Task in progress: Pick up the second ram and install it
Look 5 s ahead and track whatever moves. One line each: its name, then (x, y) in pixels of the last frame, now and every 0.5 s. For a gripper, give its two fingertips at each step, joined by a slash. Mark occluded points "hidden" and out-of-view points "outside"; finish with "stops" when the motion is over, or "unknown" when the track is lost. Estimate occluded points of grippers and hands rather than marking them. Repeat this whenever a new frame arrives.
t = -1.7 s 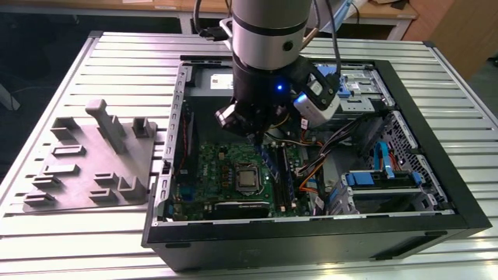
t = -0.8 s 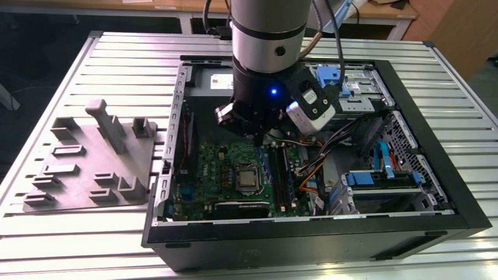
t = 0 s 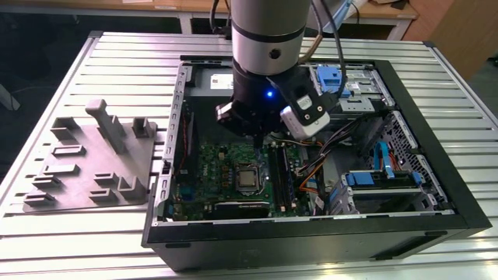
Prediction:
dark blue RAM stick: (260, 149) (264, 150) (268, 151) (273, 152) (277, 152) (280, 154) (283, 156) (283, 159) (284, 161) (285, 164) (286, 166)
gripper: (258, 144)/(257, 144) (258, 145)/(257, 145) (258, 145)/(257, 145) (265, 145)/(264, 145) (273, 145)/(272, 145) (279, 145)/(278, 145) (279, 146)/(278, 147) (279, 149)/(278, 149) (281, 151)/(280, 151) stops

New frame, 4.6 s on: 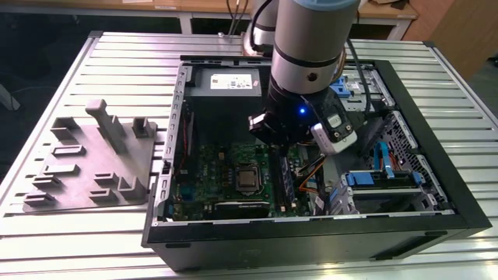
dark blue RAM stick: (286, 164) (286, 167) (286, 169) (285, 171) (283, 172) (282, 173) stops
gripper: (283, 153)/(282, 153) (283, 154)/(282, 154) (283, 157)/(282, 157) (282, 159)/(281, 160) (282, 160)/(281, 160) (281, 161)/(280, 161) stops

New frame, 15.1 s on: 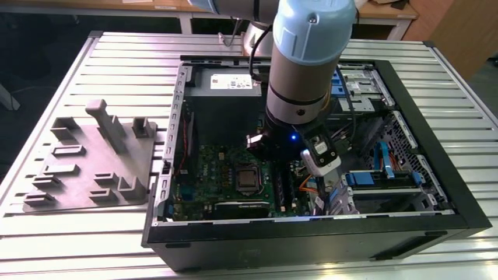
gripper: (282, 167)/(274, 167) (283, 165)/(275, 165) (284, 161)/(276, 161) (284, 160)/(276, 160) (283, 160)/(277, 160) (280, 160)/(280, 160) (280, 160)/(280, 160) (280, 160)/(280, 160) (280, 159)/(280, 159) (279, 156)/(279, 156) (278, 152)/(278, 152)

